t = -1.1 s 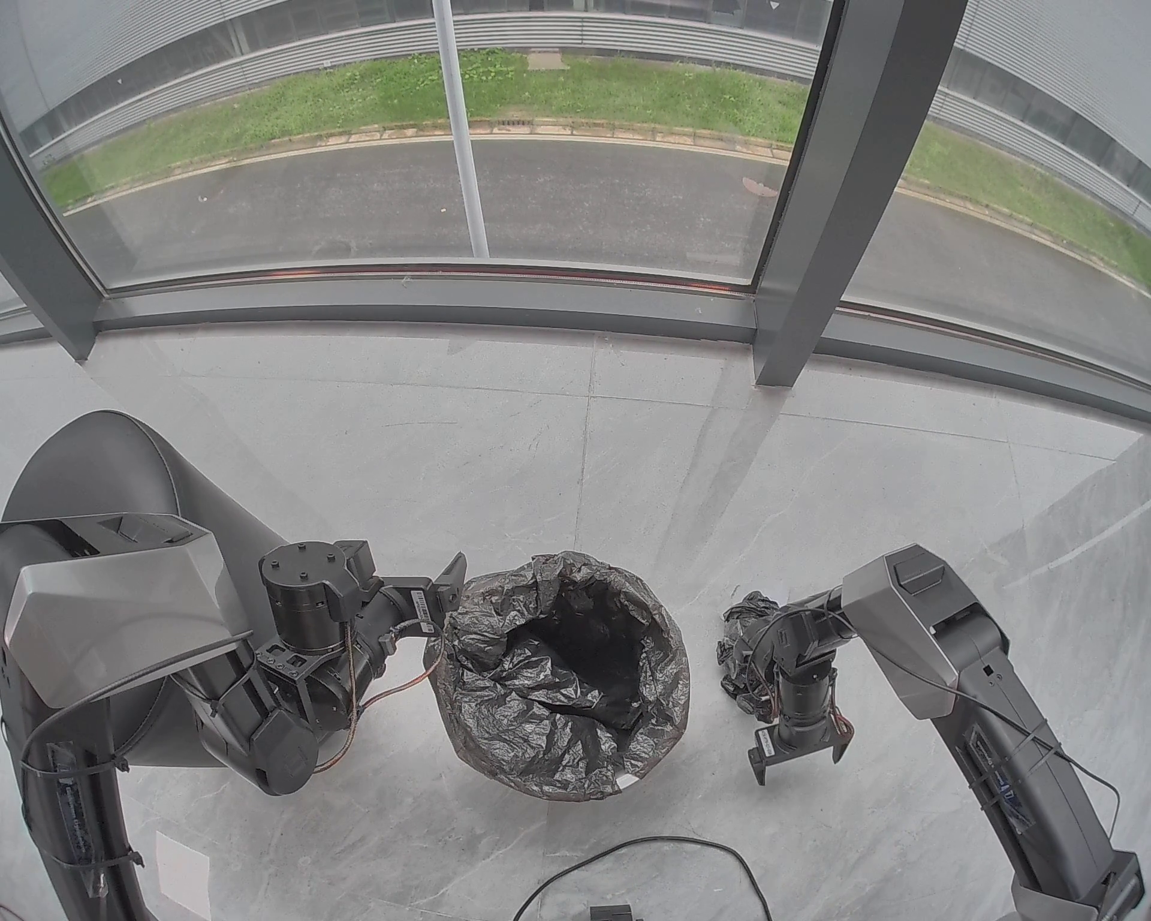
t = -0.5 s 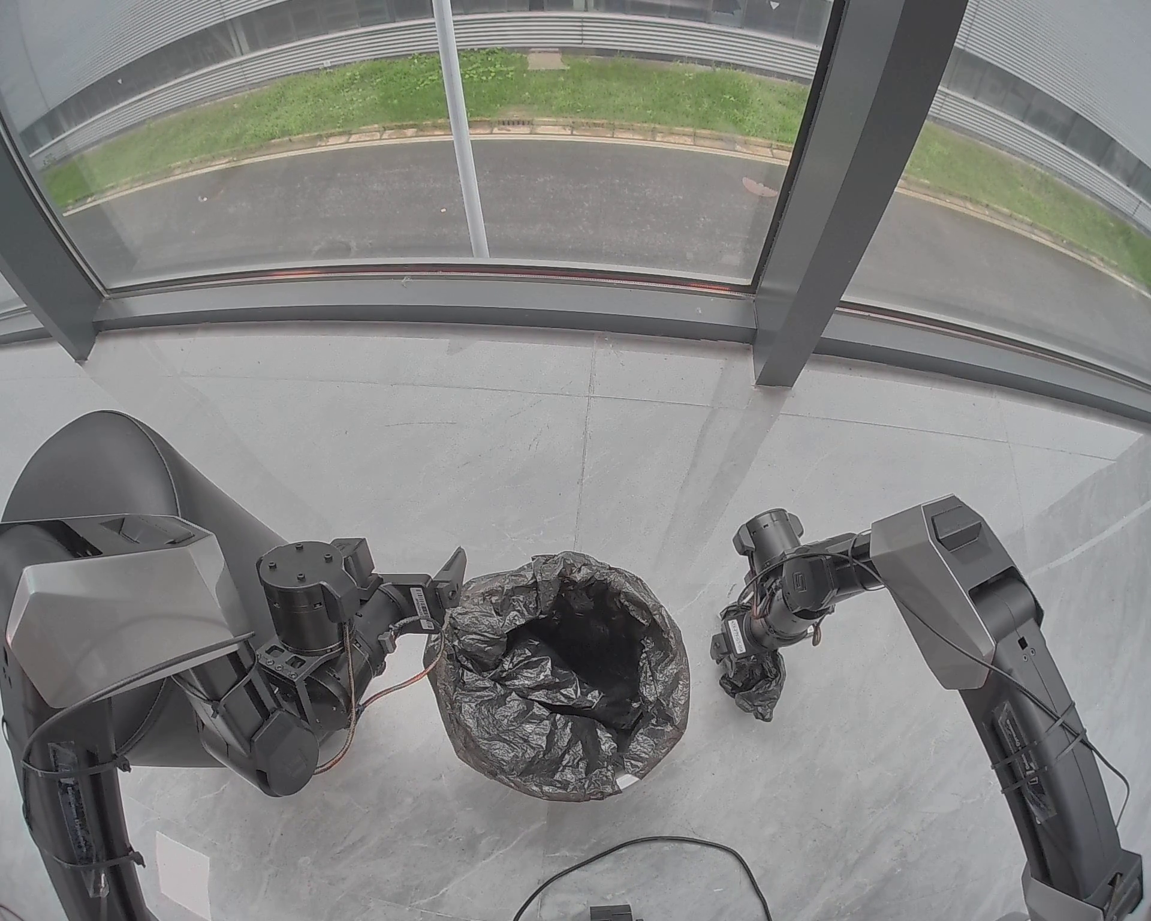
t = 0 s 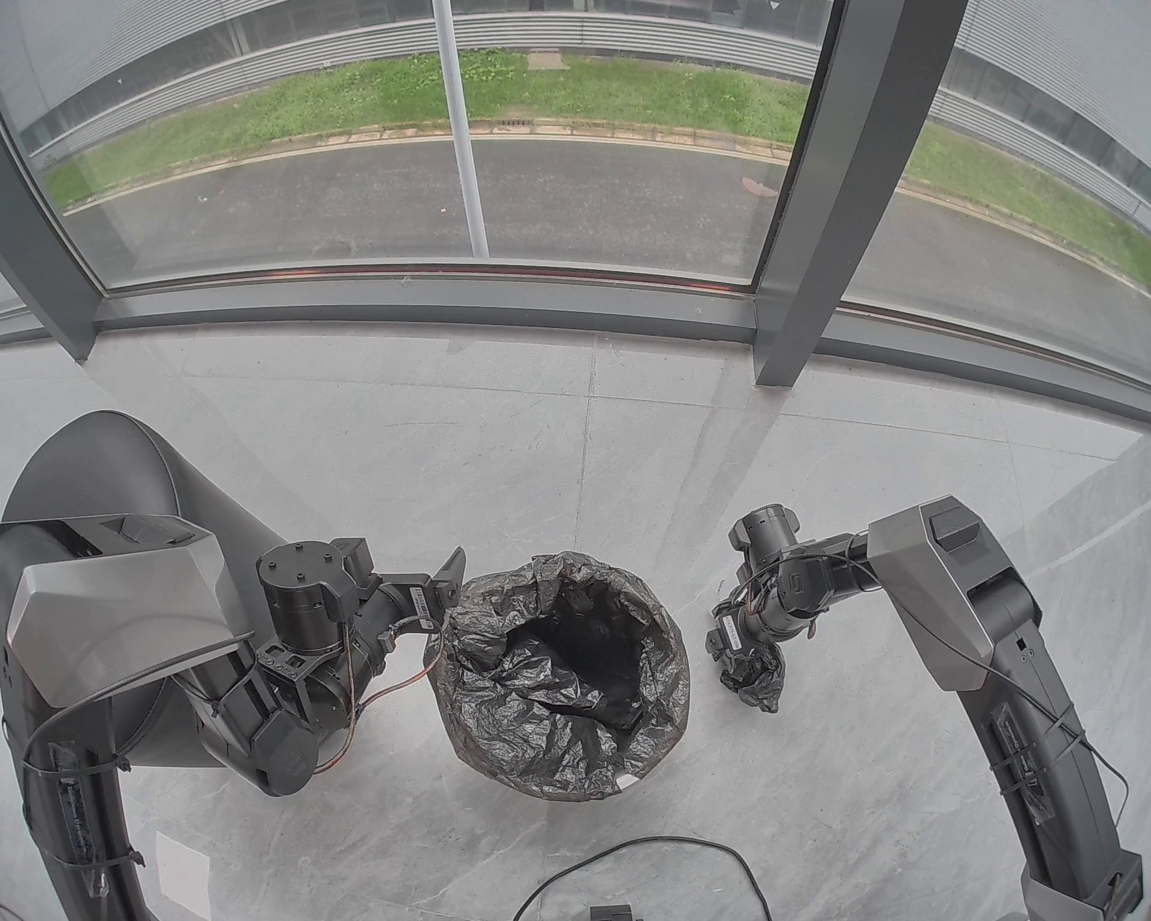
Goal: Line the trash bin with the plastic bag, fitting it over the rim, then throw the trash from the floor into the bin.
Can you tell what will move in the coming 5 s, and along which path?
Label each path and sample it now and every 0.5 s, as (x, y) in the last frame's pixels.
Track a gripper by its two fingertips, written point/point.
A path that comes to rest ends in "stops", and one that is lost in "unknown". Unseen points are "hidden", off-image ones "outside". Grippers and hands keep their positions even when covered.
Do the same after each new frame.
crumpled black plastic trash: (750, 649) (764, 637) (768, 601) (651, 594) (680, 599) (647, 684) (608, 694) (600, 689) (592, 684) stops
robot's left gripper: (375, 566)/(461, 565) (376, 564)/(462, 564) (374, 561)/(460, 560) (372, 552)/(460, 551) (317, 489)/(408, 484) (237, 459)/(329, 451) (202, 481)/(295, 476) (193, 534)/(287, 538) stops
robot's right gripper: (712, 646)/(776, 624) (750, 640)/(761, 636) (749, 605)/(755, 602) (625, 593)/(633, 585) (650, 606)/(659, 599) (629, 678)/(637, 674) (594, 675)/(602, 672) (553, 718)/(632, 682) (531, 714)/(618, 674) (526, 734)/(609, 696) (551, 725)/(630, 693)

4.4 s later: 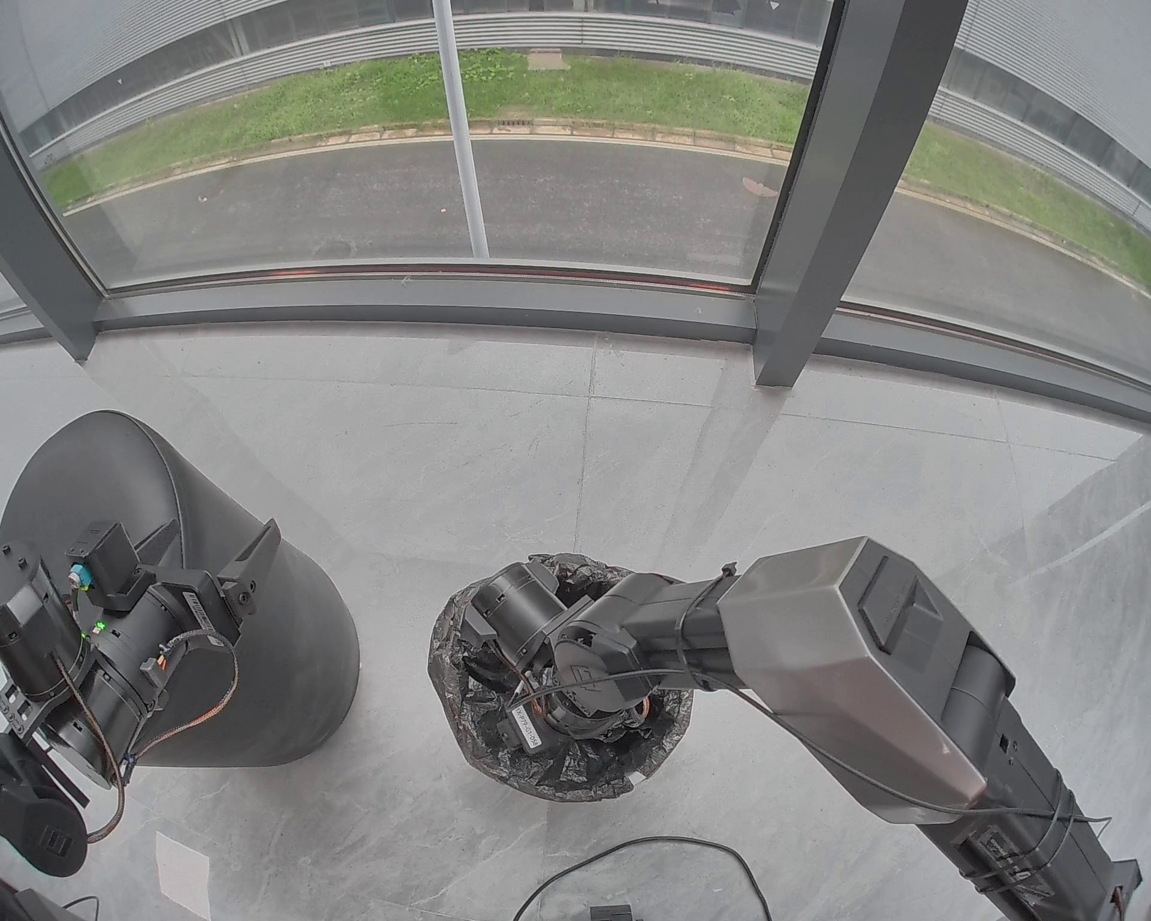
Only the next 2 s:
robot's left gripper: (187, 534)/(280, 538) (186, 534)/(280, 538) (184, 524)/(278, 532) (180, 599)/(276, 634) (104, 702)/(188, 767)
robot's right gripper: (520, 732)/(604, 693) (553, 731)/(632, 699) (541, 663)/(632, 627) (704, 719)/(816, 649) (949, 554)/(1066, 535)

